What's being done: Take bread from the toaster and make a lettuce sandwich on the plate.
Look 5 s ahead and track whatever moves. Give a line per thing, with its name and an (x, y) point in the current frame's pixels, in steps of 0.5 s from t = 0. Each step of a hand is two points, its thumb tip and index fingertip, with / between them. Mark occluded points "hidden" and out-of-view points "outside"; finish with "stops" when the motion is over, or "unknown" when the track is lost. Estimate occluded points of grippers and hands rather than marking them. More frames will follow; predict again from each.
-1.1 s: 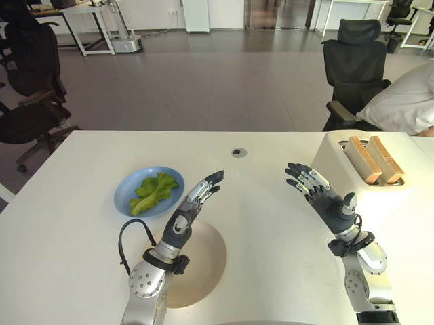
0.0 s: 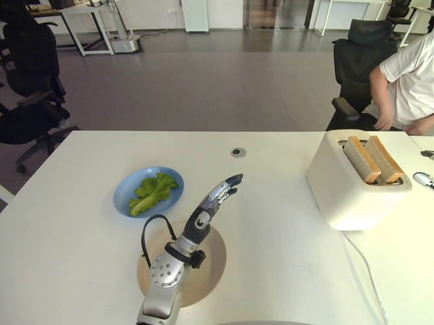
white bread slice: (382, 166) (382, 166) (382, 166) (302, 181) (237, 209) (196, 255) (188, 264) stops
white bread slice: (361, 165) (361, 165) (361, 165) (369, 166) (373, 167) stops
green lettuce leaf: (154, 192) (154, 192) (154, 192) (154, 192) (154, 192) (154, 191) (152, 193) (150, 197) (173, 222) (202, 256) (193, 255)
left robot hand: (200, 223)/(242, 175) (201, 223)/(243, 175) (201, 223)/(243, 175) (151, 202)/(176, 166) (127, 195)/(134, 168) (143, 207)/(132, 187) (139, 210)/(129, 193) (130, 210)/(126, 197) (144, 229)/(146, 218) (171, 257)/(174, 245) (165, 257)/(172, 232)
right robot hand: (414, 176)/(422, 153) (390, 181)/(399, 159) (393, 176)/(402, 164) (317, 172)/(325, 162) (257, 181)/(258, 170) (221, 210)/(208, 192) (223, 208)/(207, 189) (235, 198)/(219, 179) (246, 190)/(229, 171) (250, 187)/(234, 170) (285, 175)/(273, 143)

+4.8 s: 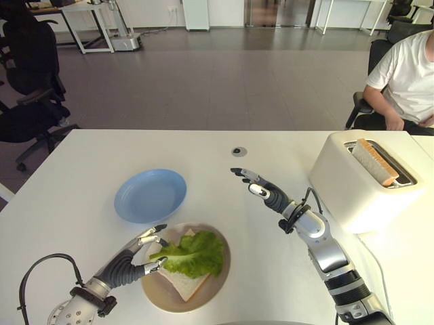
white bread slice: (188, 264) (188, 264) (188, 264) (188, 264) (188, 264) (188, 264) (188, 263) (190, 261) (192, 257) (205, 239) (224, 210)
white bread slice: (373, 167) (373, 167) (374, 168) (374, 160) (369, 120) (264, 189) (188, 249) (191, 251) (194, 246) (206, 227) (224, 199)
green lettuce leaf: (193, 255) (193, 255) (193, 255) (193, 255) (193, 255) (192, 255) (193, 255) (195, 253) (199, 249) (211, 231) (228, 202)
beige plate: (186, 267) (186, 267) (186, 267) (186, 267) (186, 267) (186, 267) (187, 266) (189, 263) (192, 259) (204, 240) (223, 210)
left robot hand: (166, 259)/(167, 244) (162, 255)/(181, 215) (136, 248)/(179, 191) (110, 244)/(172, 173) (102, 253)/(163, 175) (81, 281)/(147, 192) (104, 310)/(164, 234) (152, 315)/(193, 263) (132, 290)/(161, 223) (148, 265)/(168, 206) (190, 239)/(202, 204)
right robot hand: (249, 188)/(233, 171) (340, 156)/(333, 101) (369, 164)/(371, 125) (381, 168)/(390, 155) (393, 121)/(396, 117) (283, 179)/(284, 170) (198, 233)/(199, 217) (212, 244)/(211, 226) (247, 261)/(240, 239) (260, 255)/(254, 236) (260, 235)/(256, 221)

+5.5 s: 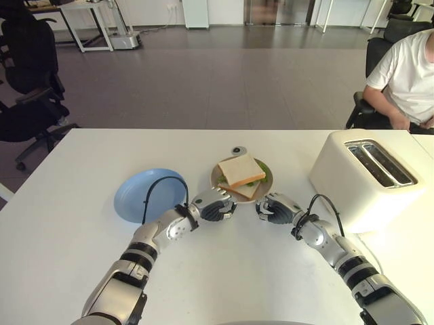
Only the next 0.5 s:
left robot hand: (232, 214)/(235, 202) (215, 231)/(243, 187)
right robot hand: (260, 215)/(258, 206) (320, 220)/(281, 178)

